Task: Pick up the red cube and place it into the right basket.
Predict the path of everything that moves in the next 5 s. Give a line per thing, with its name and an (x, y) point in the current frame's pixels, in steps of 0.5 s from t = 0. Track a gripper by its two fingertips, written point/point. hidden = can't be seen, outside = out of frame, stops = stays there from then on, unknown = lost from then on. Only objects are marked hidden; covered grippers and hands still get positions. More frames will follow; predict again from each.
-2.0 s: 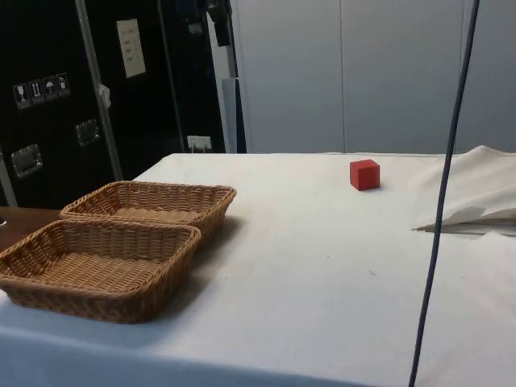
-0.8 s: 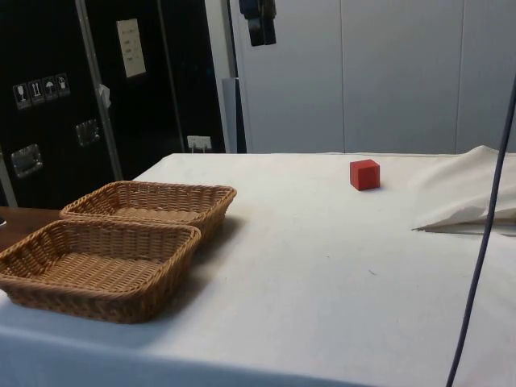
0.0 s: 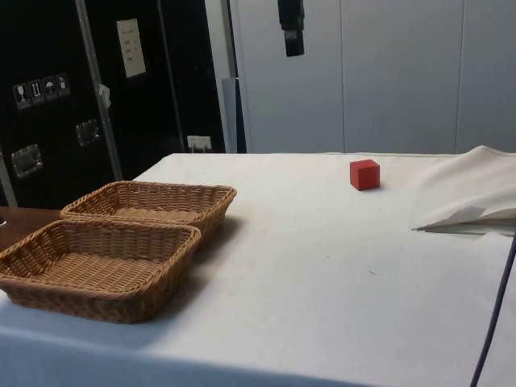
black two-finger gripper: (293, 56)/(298, 54) (306, 62)/(305, 58) (321, 71)/(315, 66) (345, 90)/(337, 83) (367, 110)/(356, 101) (373, 123)/(360, 114) (379, 136)/(366, 126) (380, 145)/(365, 132) (378, 151)/(362, 135) (374, 154)/(356, 137) (370, 156)/(352, 140)

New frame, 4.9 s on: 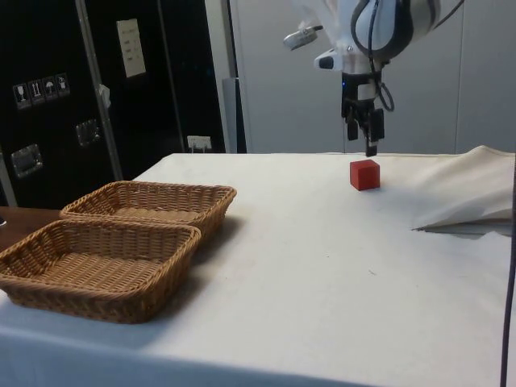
red cube: (364, 175) (364, 175) (364, 175) (364, 175) (364, 175) (364, 175) (364, 175) (363, 174) (356, 170) (348, 166) (326, 156)
black two-finger gripper: (371, 156)/(352, 139) (368, 157)/(348, 143) (373, 161)/(354, 148) (373, 165)/(355, 154) (374, 169)/(356, 159) (372, 173)/(354, 164) (371, 181)/(353, 170) (370, 181)/(353, 170) (359, 177)/(346, 167) (348, 173)/(339, 164) (325, 163)/(318, 155)

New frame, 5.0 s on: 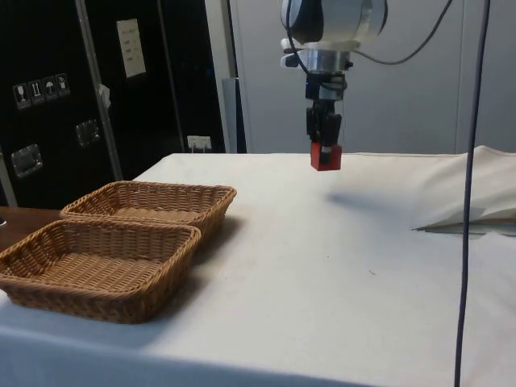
red cube: (326, 156) (305, 157) (284, 142) (262, 130) (239, 125) (209, 130) (181, 148) (164, 175) (159, 187) (153, 200) (150, 207)
black two-finger gripper: (325, 163)/(318, 155) (303, 164)/(298, 156) (281, 149)/(277, 141) (258, 137)/(256, 131) (234, 131)/(233, 126) (203, 137)/(205, 131) (175, 156)/(178, 148) (157, 184)/(162, 174) (152, 193)/(158, 182) (147, 202)/(155, 189) (141, 200)/(150, 187)

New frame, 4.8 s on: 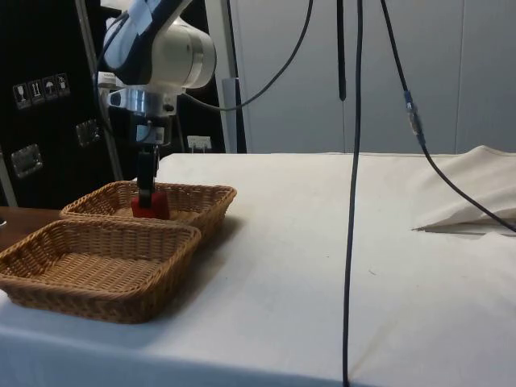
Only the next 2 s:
black two-finger gripper: (144, 207)/(152, 193) (136, 189)/(146, 177) (134, 174)/(146, 164) (142, 165)/(154, 157) (151, 157)/(162, 150)

